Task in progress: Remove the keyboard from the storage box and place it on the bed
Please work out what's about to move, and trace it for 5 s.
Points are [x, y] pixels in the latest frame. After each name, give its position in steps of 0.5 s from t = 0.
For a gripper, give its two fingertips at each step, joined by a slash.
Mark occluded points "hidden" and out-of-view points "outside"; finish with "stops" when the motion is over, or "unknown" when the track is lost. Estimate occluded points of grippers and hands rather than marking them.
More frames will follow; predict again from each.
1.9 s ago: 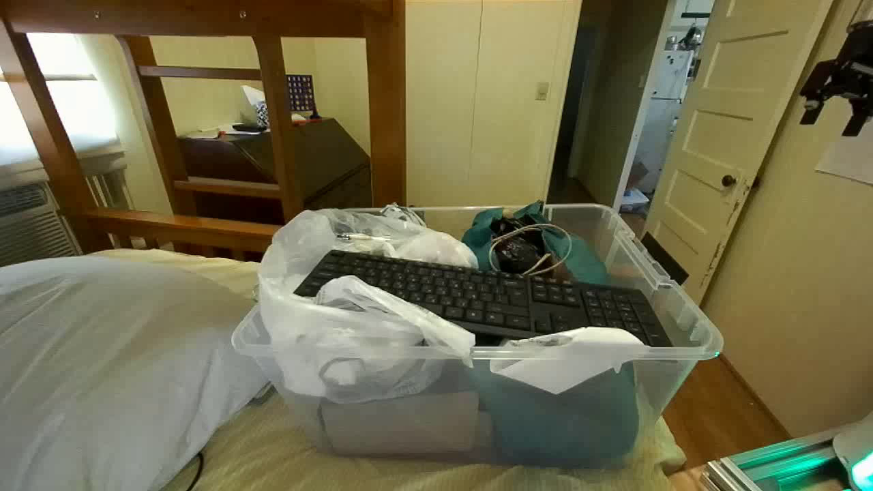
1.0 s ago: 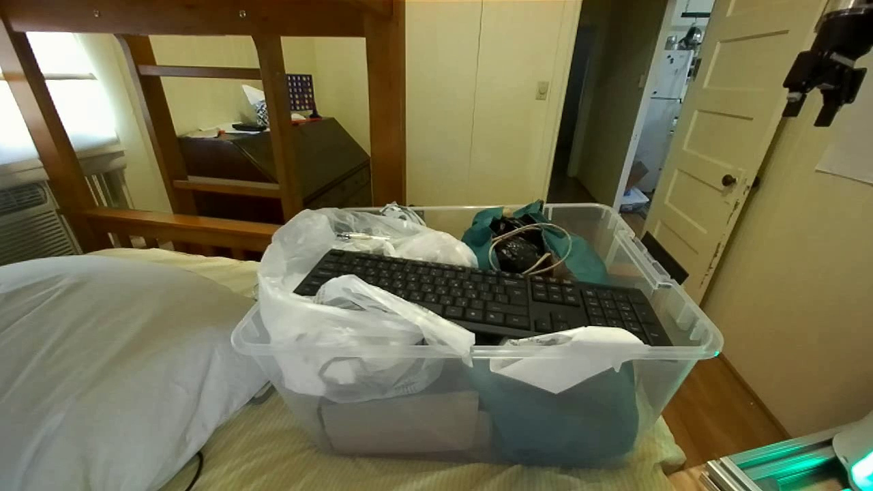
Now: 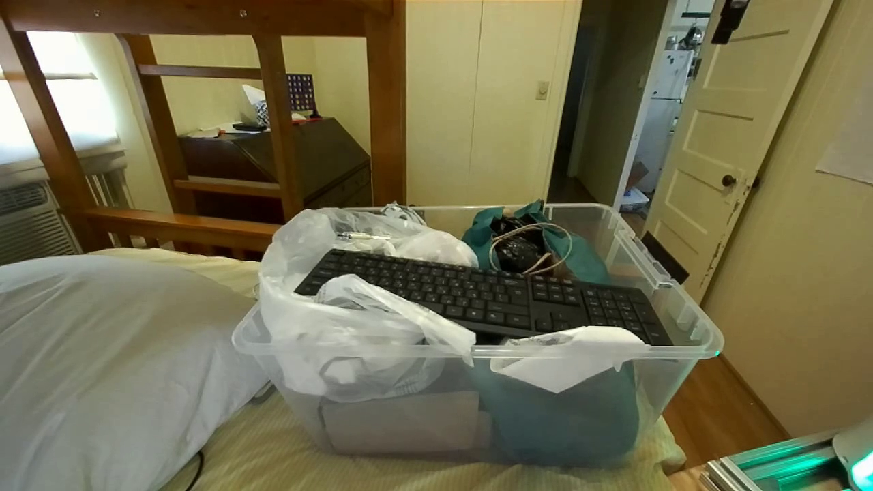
gripper: [720, 45]/[726, 33] [720, 48]/[725, 36] [665, 47]/[678, 32] [600, 84]/[618, 77] [610, 155]/[635, 152] [615, 162]/[641, 158] [610, 189]/[637, 189] [593, 236]/[621, 244] [590, 270]/[618, 281] [583, 285]/[615, 287] [594, 297]/[625, 299]

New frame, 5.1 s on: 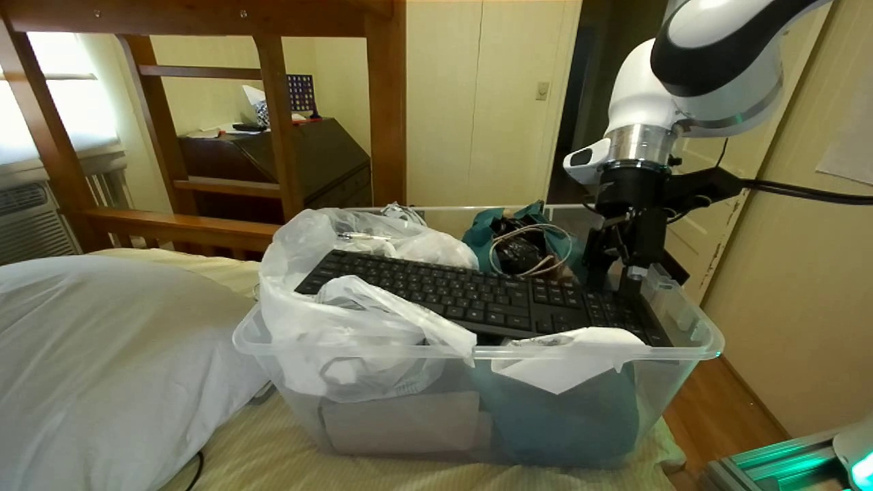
black keyboard: [480, 297] [476, 299] [469, 302] [465, 310] [464, 315] [463, 315] [462, 315] [462, 315] [454, 310] [433, 282] [412, 255]
gripper: [596, 299]/[627, 301] [598, 298]/[628, 296] [583, 292]/[620, 278] [589, 303]/[636, 276] [601, 320]/[647, 290] [636, 351]/[672, 321] [630, 342]/[664, 310] [611, 346]/[630, 328] [605, 340]/[613, 332] [598, 327]/[605, 320] [591, 291]/[602, 284]

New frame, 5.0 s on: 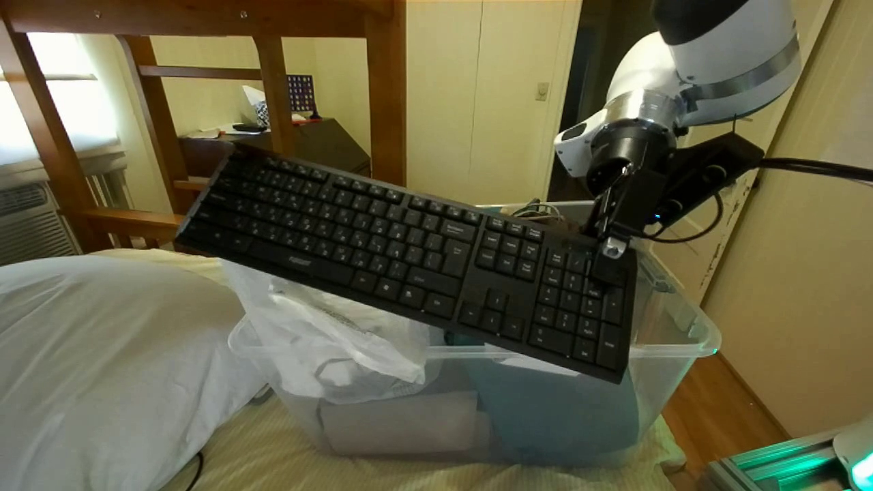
black keyboard: [412, 255] [578, 409] [570, 409] [547, 416] [508, 416] [505, 421] [483, 427] [462, 434] [446, 439] stops
gripper: [591, 291]/[602, 284] [583, 278]/[603, 272] [589, 277]/[617, 271] [553, 287]/[581, 285] [504, 256]/[529, 254] [485, 245]/[509, 242] [451, 210]/[513, 200] [443, 193]/[522, 160] [457, 205]/[524, 174] [439, 231]/[485, 213] [455, 274]/[482, 262]

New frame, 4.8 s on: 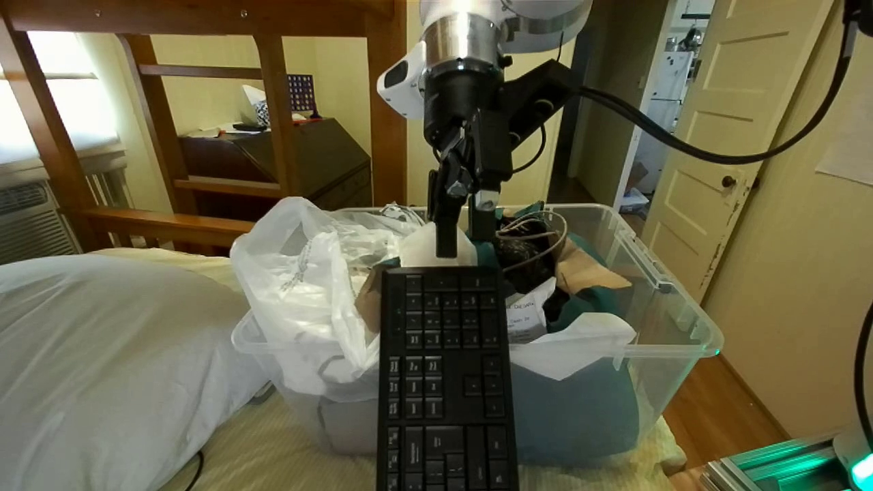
black keyboard: [446, 439] [446, 439] [446, 439] [446, 439] [446, 439] [443, 441] [428, 430] [395, 409] [314, 454] [277, 483] [280, 484]
gripper: [449, 258]/[481, 244] [464, 294]/[489, 289] [448, 251]/[461, 243] [476, 251]/[489, 248] [484, 282]/[494, 284] [473, 299]/[478, 302] [461, 294]/[464, 295] [418, 224]/[425, 224] [365, 178]/[377, 177] [347, 239]/[365, 238] [379, 315]/[398, 311]

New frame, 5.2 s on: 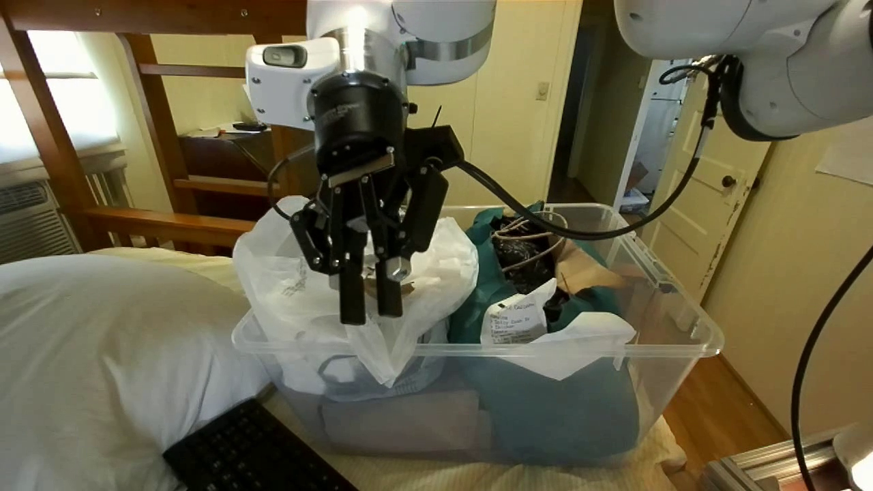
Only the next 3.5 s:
gripper: [361, 326]/[391, 320] [323, 257]/[383, 243] [372, 258]/[424, 239] [389, 261]/[440, 244] [420, 241]/[446, 224] [491, 179]/[505, 155] [573, 120]/[575, 89] unknown

